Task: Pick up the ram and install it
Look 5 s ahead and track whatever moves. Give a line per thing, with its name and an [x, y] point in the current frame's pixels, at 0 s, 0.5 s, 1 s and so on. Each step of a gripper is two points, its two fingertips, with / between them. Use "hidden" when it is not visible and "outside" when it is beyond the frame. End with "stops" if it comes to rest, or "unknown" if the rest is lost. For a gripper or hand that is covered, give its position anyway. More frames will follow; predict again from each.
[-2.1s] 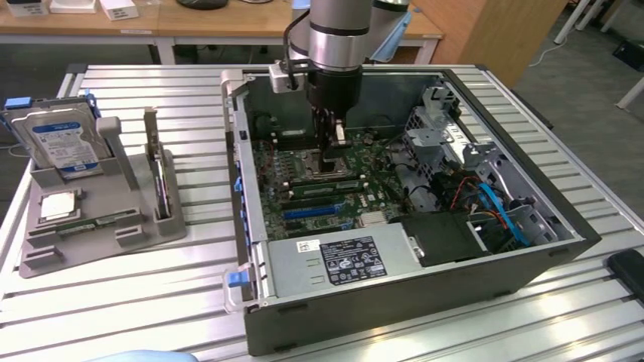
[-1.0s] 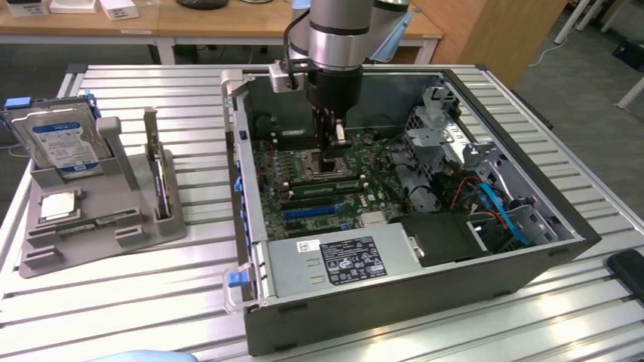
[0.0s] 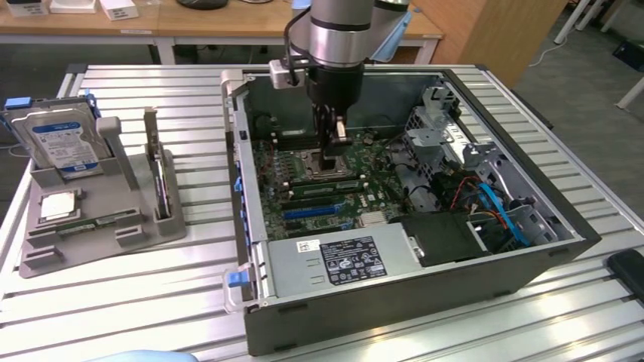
gripper: [323, 168]/[323, 168] [325, 167]/[325, 167] [328, 166]/[328, 166] [332, 164]/[332, 164] [334, 161]/[334, 161] [336, 158]/[336, 158] [338, 155]/[338, 155] [341, 148]/[341, 148] stops

